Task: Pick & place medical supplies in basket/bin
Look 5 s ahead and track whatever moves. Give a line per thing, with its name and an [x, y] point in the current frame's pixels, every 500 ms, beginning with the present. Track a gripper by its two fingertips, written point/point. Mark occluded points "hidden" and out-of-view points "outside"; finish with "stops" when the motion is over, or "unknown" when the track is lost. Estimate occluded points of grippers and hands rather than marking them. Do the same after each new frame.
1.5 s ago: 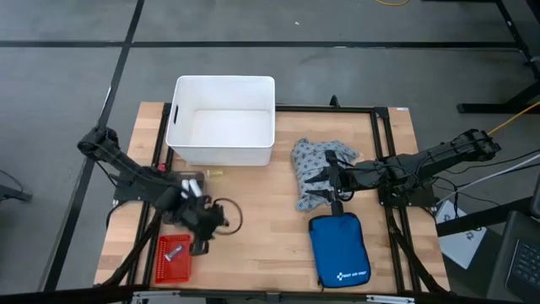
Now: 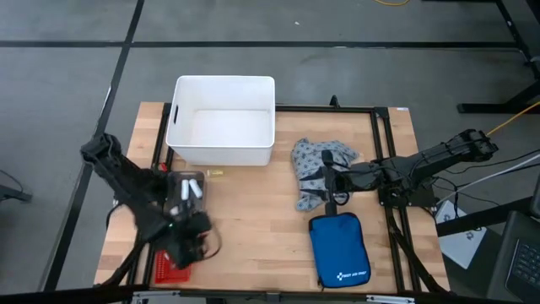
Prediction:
robot's left gripper: [206, 223]/[208, 235] [224, 182]/[224, 193] [225, 167]/[225, 177] [224, 169]/[223, 178] [223, 169]/[224, 178] [224, 167]/[225, 176] [224, 178]/[226, 184] [226, 176]/[226, 176] [222, 170]/[222, 170] [214, 172]/[214, 172] [235, 192]/[235, 192]

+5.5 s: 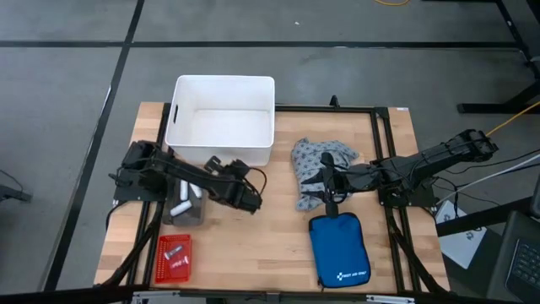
robot's left gripper: [235, 170]/[235, 170] [220, 165]/[220, 165] [216, 165]/[216, 165] [240, 186]/[240, 187] [249, 186]/[250, 186] [244, 195]/[247, 200] [230, 191]/[239, 199] [229, 189]/[238, 196] [226, 192]/[234, 198] [230, 190]/[235, 194] [235, 195]/[239, 199]
robot's right gripper: [302, 192]/[301, 184] [302, 194]/[301, 187] [302, 194]/[301, 187] [302, 194]/[302, 187] [303, 195]/[302, 188] [303, 195]/[302, 188] [304, 200]/[303, 193] [306, 206]/[304, 199] stops

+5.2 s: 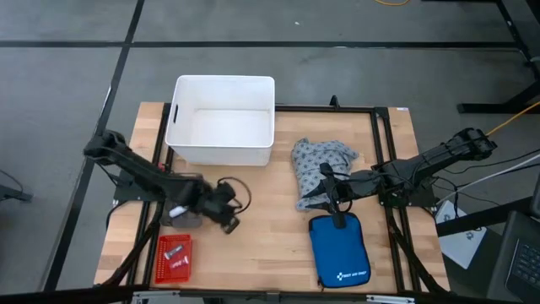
robot's left gripper: [230, 210]/[233, 214] [195, 256]/[197, 260] [173, 262]/[177, 265] [173, 259]/[179, 267] [201, 246]/[204, 256] [246, 218]/[249, 230] [274, 195]/[276, 207] [293, 188]/[293, 199] [301, 176]/[302, 187] [303, 170]/[305, 184] [307, 163]/[309, 176]
robot's right gripper: [305, 206]/[304, 199] [306, 206]/[304, 199] [306, 206]/[304, 199] [305, 206]/[304, 199] [304, 206]/[302, 198] [308, 194]/[308, 187] [326, 177]/[328, 171] [331, 189]/[333, 182] [339, 186]/[341, 180] [338, 182]/[340, 171] [338, 181]/[342, 166]

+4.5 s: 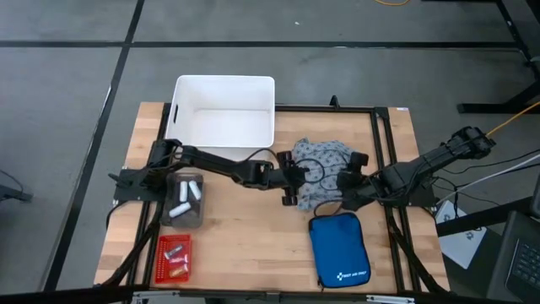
gray patterned cloth: [321, 171] [322, 171] [322, 171] [322, 171] [325, 170] [328, 169] [332, 163] [338, 156] [336, 146] [310, 127] [273, 114]
robot's left gripper: [303, 170]/[305, 184] [307, 163]/[309, 176] [307, 167]/[308, 180] [308, 167]/[310, 179] [307, 177]/[308, 184] [313, 185]/[313, 185] [323, 182]/[323, 182] [329, 177]/[329, 177] [330, 169]/[330, 169] [305, 149]/[305, 150] [268, 135]/[268, 135]
robot's right gripper: [338, 182]/[340, 171] [338, 181]/[342, 166] [333, 187]/[336, 173] [328, 193]/[331, 180] [326, 189]/[327, 182] [326, 184]/[326, 184] [325, 175]/[325, 175] [328, 164]/[328, 164] [323, 147]/[323, 147] [294, 128]/[294, 128] [253, 113]/[253, 113]

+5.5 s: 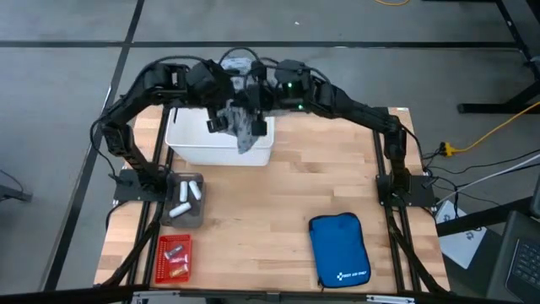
gray patterned cloth: [241, 104] [235, 101] [231, 109] [233, 116] [235, 122] [237, 127] stops
robot's left gripper: [245, 121]/[245, 121] [232, 110]/[232, 110] [222, 117]/[222, 117] [212, 105]/[214, 112] [195, 93]/[200, 104] [186, 95]/[188, 108] [142, 116]/[137, 129] [117, 114]/[112, 126] [143, 137]/[141, 150] [194, 144]/[193, 155] [207, 146]/[207, 156]
robot's right gripper: [229, 101]/[229, 101] [218, 90]/[218, 90] [217, 99]/[217, 99] [215, 93]/[217, 79] [216, 70]/[222, 52] [265, 96]/[263, 77] [320, 148]/[310, 128] [321, 171]/[309, 152] [333, 179]/[325, 161] [352, 179]/[348, 162] [341, 182]/[338, 168]

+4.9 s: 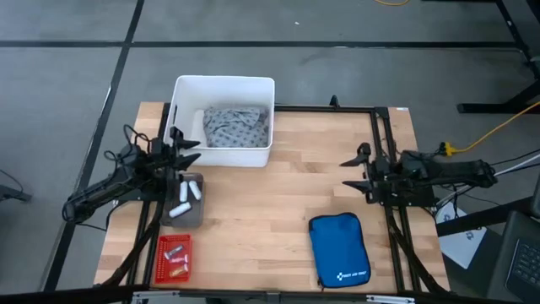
gray patterned cloth: [236, 127] [236, 127] [236, 128] [237, 135] [240, 139] [240, 140] [243, 140] [248, 139] stops
white plastic bin: [220, 121] [220, 121] [220, 122] [219, 127] [221, 137] [221, 138] [227, 127] [232, 128] stops
robot's left gripper: [206, 145]/[206, 155] [209, 149]/[209, 160] [211, 153]/[211, 163] [210, 169]/[209, 180] [210, 178]/[208, 189] [209, 193]/[205, 204] [198, 191]/[193, 202] [204, 194]/[199, 204] stops
robot's right gripper: [343, 182]/[341, 166] [337, 190]/[335, 175] [336, 190]/[334, 176] [334, 189]/[333, 175] [333, 195]/[331, 181] stops

